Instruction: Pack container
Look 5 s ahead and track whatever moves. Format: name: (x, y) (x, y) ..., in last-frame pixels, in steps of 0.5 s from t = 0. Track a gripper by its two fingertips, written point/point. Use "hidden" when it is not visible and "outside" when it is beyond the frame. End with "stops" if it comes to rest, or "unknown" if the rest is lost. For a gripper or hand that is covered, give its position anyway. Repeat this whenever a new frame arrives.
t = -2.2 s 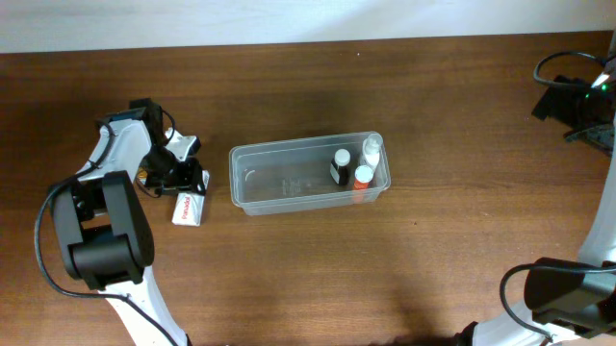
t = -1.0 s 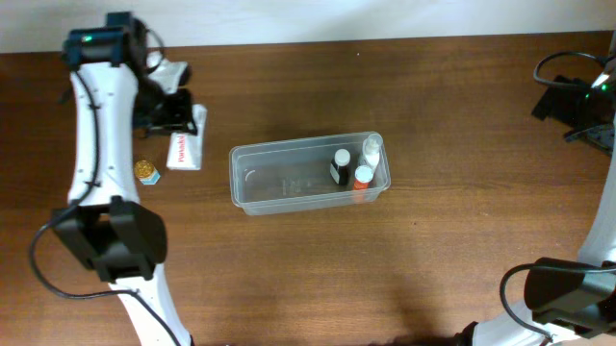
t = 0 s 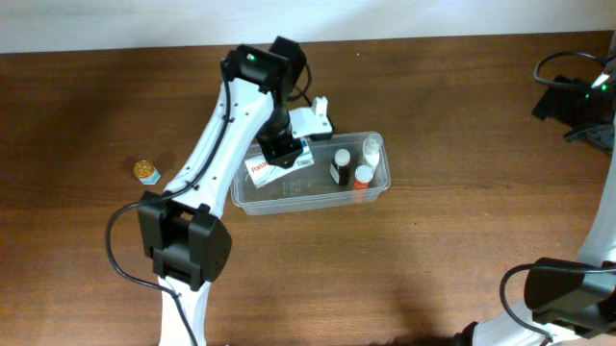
white Panadol box: (279, 163) (280, 178) (285, 184) (291, 188) (291, 192) stops
robot's left gripper: (286, 157)/(290, 167) (288, 171)/(290, 181) (293, 179)/(295, 189) (298, 185)/(300, 195) (298, 182)/(300, 202) (299, 177)/(301, 200) (273, 104)/(299, 142) (111, 128)/(159, 116) (125, 163)/(169, 151) (135, 175)/(174, 164) (139, 176)/(174, 166)

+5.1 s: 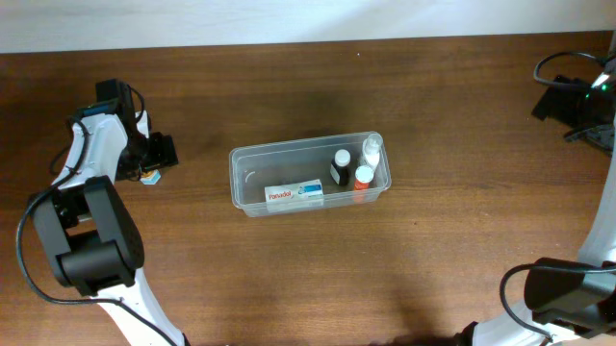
small jar with gold lid: (148, 173) (151, 172) (155, 173) (157, 163) (188, 140) (244, 144) (269, 163) (273, 171) (278, 175) (282, 176) (283, 176)
robot's left gripper: (139, 174)/(174, 164) (142, 173)/(169, 164) (148, 172)/(164, 166) (149, 171)/(166, 165) (170, 133)/(187, 128) (249, 134)/(263, 142) (264, 158)/(279, 165) (280, 163)/(295, 171) (279, 166)/(293, 175) (278, 173)/(292, 181) (276, 172)/(294, 183)

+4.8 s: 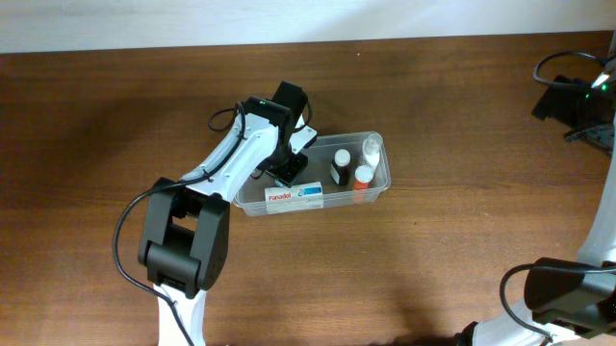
robot's left gripper: (277, 172)/(294, 182) (275, 165)/(293, 176) (257, 132)/(301, 153) (243, 125)/(288, 149) (235, 50)/(288, 73) (166, 63)/(229, 85) (163, 166)/(221, 182) (167, 204)/(221, 216) (172, 216)/(223, 227) stops

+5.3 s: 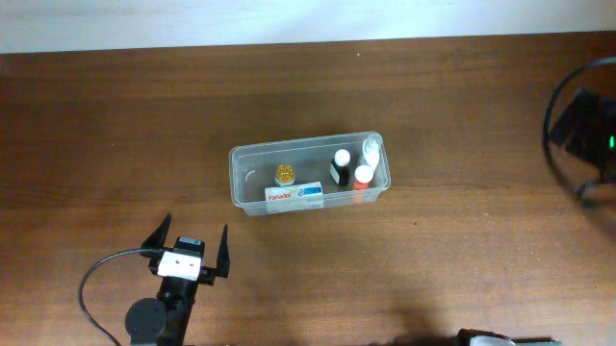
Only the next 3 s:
robot's right gripper: (571, 115)/outside (551, 177)/outside (444, 197)/(508, 179) (430, 204)/(483, 191) (426, 212)/(474, 205) stops

